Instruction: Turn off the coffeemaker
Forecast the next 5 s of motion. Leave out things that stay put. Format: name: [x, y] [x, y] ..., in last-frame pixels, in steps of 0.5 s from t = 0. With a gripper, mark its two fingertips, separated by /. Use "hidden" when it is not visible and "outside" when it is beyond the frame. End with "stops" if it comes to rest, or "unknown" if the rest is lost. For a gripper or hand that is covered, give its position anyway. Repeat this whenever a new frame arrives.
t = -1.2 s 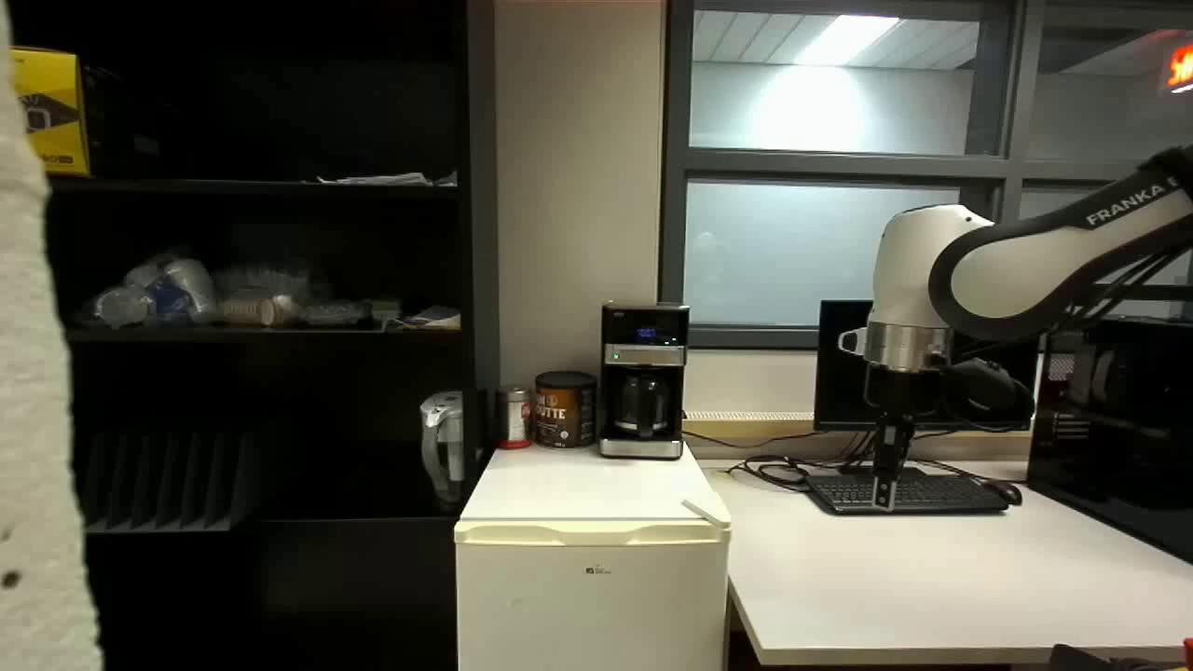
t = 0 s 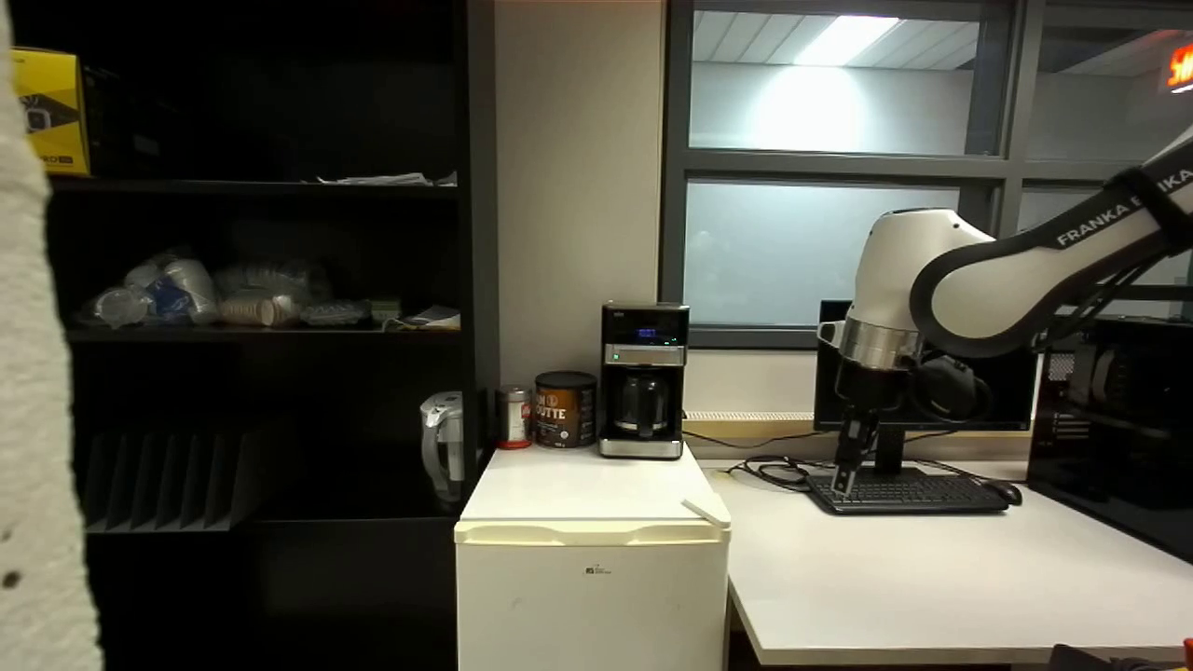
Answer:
gripper: [850, 464]/[838, 491] [801, 432]/[786, 461] [761, 383]/[747, 416] [716, 357]/[703, 392] [671, 349]/[659, 384] [644, 343]/[631, 379] [630, 355]/[620, 381] [614, 360]/[612, 366] stops

